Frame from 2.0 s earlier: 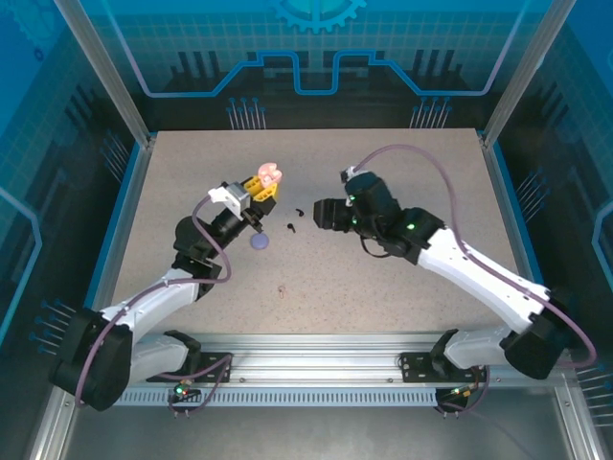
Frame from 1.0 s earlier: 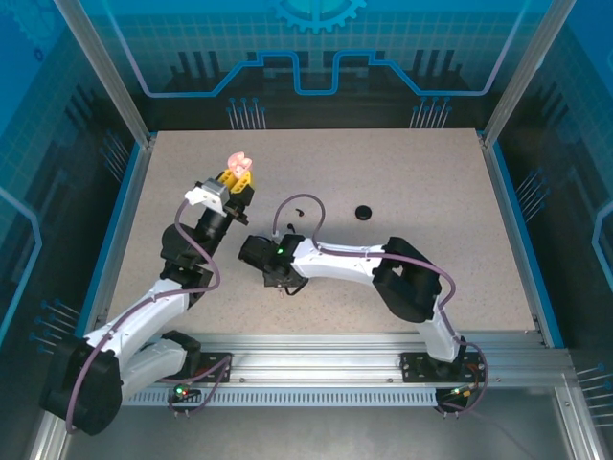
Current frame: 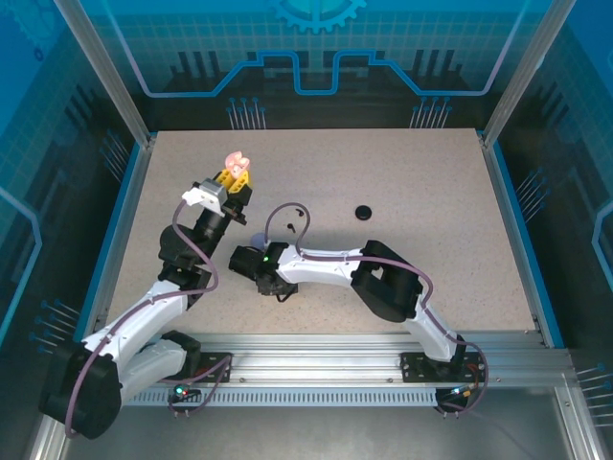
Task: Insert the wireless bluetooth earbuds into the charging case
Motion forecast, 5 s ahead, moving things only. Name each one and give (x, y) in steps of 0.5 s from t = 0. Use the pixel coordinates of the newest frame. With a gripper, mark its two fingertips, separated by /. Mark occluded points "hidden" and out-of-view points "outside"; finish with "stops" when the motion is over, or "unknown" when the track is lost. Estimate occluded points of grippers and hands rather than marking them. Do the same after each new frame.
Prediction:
pink charging case: (237, 164) (237, 164) (237, 164) (237, 164) (239, 165) (247, 168) (261, 175) (268, 179) stops
robot's left gripper: (238, 169)/(246, 172) (239, 169)/(246, 172) (239, 169)/(246, 172) (239, 169)/(246, 172) (240, 169)/(247, 172) (248, 171)/(255, 175) (263, 179)/(268, 184) (272, 183)/(277, 188) stops
robot's right gripper: (274, 285)/(286, 285) (274, 286)/(286, 286) (276, 288)/(287, 287) (280, 288)/(285, 288) (293, 273)/(298, 273) (315, 213)/(321, 214) (298, 157)/(304, 157) (278, 156)/(284, 155) (274, 162)/(279, 161) (270, 167)/(275, 166) (271, 173)/(276, 172)

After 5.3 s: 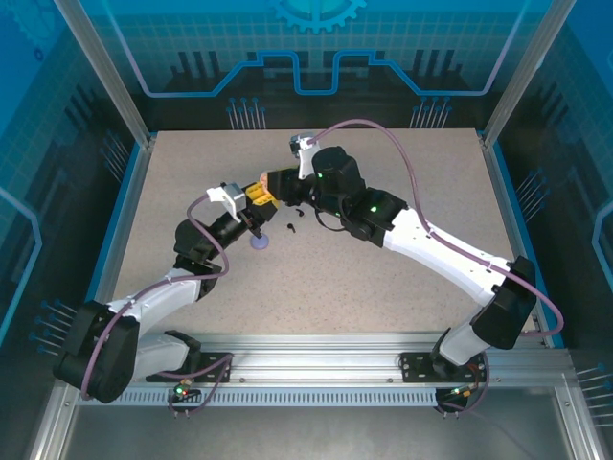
pink charging case: (270, 180) (270, 180) (284, 192) (294, 204) (296, 210) (283, 200) (270, 189) (264, 195) hidden hidden (265, 210)
pink earbud: hidden (274, 180) (288, 193) (300, 204) hidden hidden hidden hidden hidden hidden hidden
robot's left gripper: (273, 185)/(278, 190) (272, 185)/(277, 190) (284, 195)/(288, 201) (294, 206)/(298, 212) (295, 209)/(299, 215) (282, 197)/(286, 201) (266, 182)/(270, 181) (265, 203)/(269, 201) (266, 205)/(270, 203) (265, 214)/(269, 211) (257, 217)/(267, 211)
robot's right gripper: (269, 176)/(279, 173) (280, 159)/(303, 156) (281, 150)/(304, 148) (283, 165)/(294, 164) (297, 195)/(301, 194) (347, 215)/(361, 218) (335, 240)/(351, 242) (331, 238)/(346, 241) (331, 237)/(347, 240) (333, 235)/(351, 238) (330, 232)/(355, 236)

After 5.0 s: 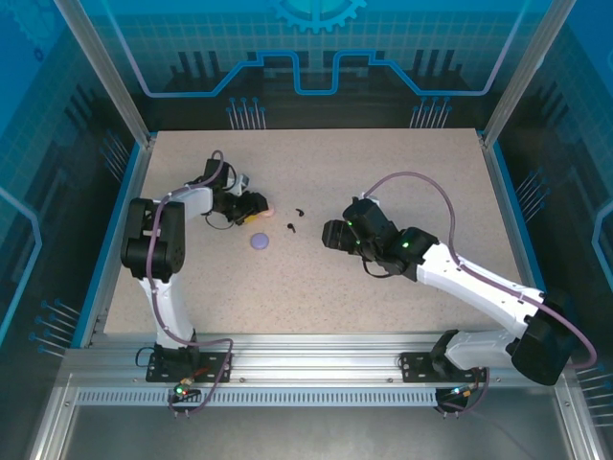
black charging case: hidden hidden (363, 213) (363, 213) (363, 213) (357, 218) (334, 235) (323, 241) (323, 241) (321, 242) (318, 245)
robot's left gripper: (256, 217)/(267, 211) (232, 192)/(253, 182) (205, 162)/(233, 152) (191, 156)/(218, 142) (188, 156)/(215, 142) (189, 159)/(216, 145) (191, 160)/(218, 146) (195, 172)/(219, 156) stops
robot's right gripper: (330, 231)/(355, 236) (331, 222)/(359, 226) (350, 199)/(379, 204) (356, 186)/(382, 190) (349, 198)/(372, 200) (349, 204)/(364, 207) (323, 231)/(338, 233) (320, 223)/(344, 224) (307, 220)/(329, 218) (306, 235)/(327, 233) (296, 250)/(317, 247)

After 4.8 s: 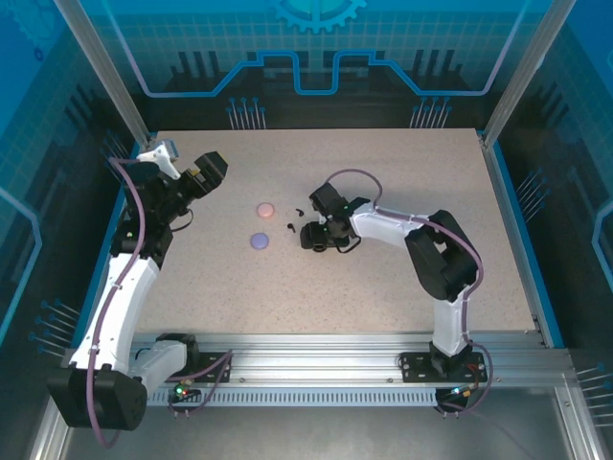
black charging case: (319, 244) (316, 245) (316, 245) (316, 245) (316, 246) (317, 248) (318, 228) (320, 196) (315, 191) (310, 191) (304, 191)
robot's left gripper: (199, 172)/(222, 157) (201, 173)/(224, 158) (202, 172)/(226, 159) (203, 172)/(228, 160) (204, 172)/(228, 161) (204, 172)/(228, 160) (222, 186)/(243, 175) (265, 196)/(285, 194) (280, 196)/(298, 198) (288, 193)/(301, 194) (291, 192)/(301, 193)
robot's right gripper: (307, 243)/(328, 242) (299, 248)/(322, 243) (300, 245)/(322, 233) (306, 250)/(325, 238) (307, 249)/(324, 239) (308, 247)/(319, 241) (313, 233)/(325, 230) (317, 188)/(329, 194) (314, 177)/(323, 188) (303, 181)/(311, 192) (301, 181)/(309, 193)

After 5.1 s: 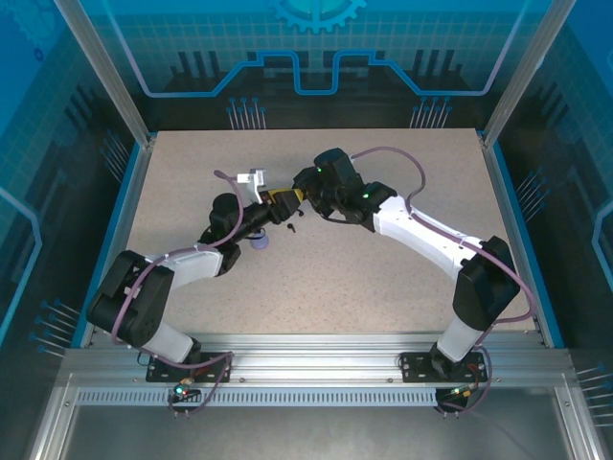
black charging case: (304, 191) (304, 190) (304, 190) (306, 189) (310, 189) (312, 187) (312, 185) (312, 184) (311, 183) (309, 182) (310, 172)
robot's left gripper: (292, 191)/(302, 192) (297, 189)/(300, 189) (298, 191)/(301, 191) (307, 184)/(309, 185) (311, 188)/(312, 188) (310, 187)/(312, 188) (310, 184)/(311, 185) (309, 182)/(310, 183) (310, 183)/(311, 184) (309, 181)/(309, 182) (304, 177)/(306, 179)
robot's right gripper: (300, 181)/(308, 193) (298, 180)/(306, 191) (302, 167)/(318, 186) (330, 172)/(349, 175) (316, 186)/(329, 183) (326, 182)/(338, 181) (329, 185)/(339, 184) (323, 186)/(331, 185) (320, 183)/(327, 182) (319, 182)/(319, 182) (321, 173)/(321, 173)

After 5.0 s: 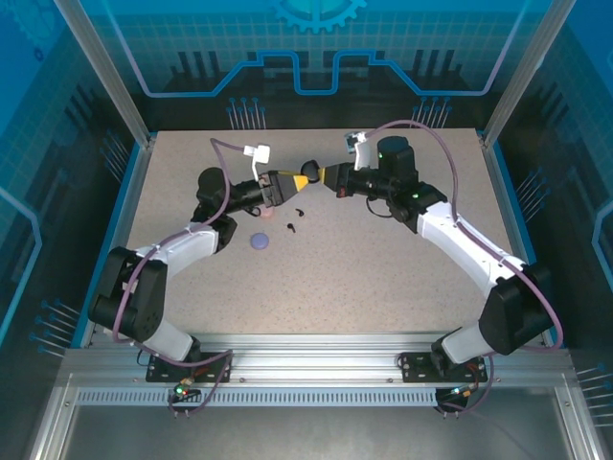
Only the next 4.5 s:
black charging case: (310, 172) (312, 163) (311, 165) (310, 167) (308, 167) (306, 168) (306, 171) (306, 173) (282, 170) (268, 168)
robot's left gripper: (304, 177)/(307, 180) (290, 153)/(298, 157) (296, 161)/(303, 168) (299, 165)/(303, 169) (301, 171)/(303, 173) (303, 171)/(305, 173) (305, 174)/(306, 175) (303, 179)/(304, 179) (281, 173)/(283, 175) (256, 173)/(260, 175)
robot's right gripper: (321, 174)/(321, 174) (323, 162)/(323, 162) (323, 163)/(323, 163) (318, 164)/(318, 164) (316, 165)/(316, 165) (314, 166)/(314, 166) (314, 165)/(314, 165) (312, 167)/(324, 159) (329, 184)/(346, 178) (298, 222)/(316, 216)

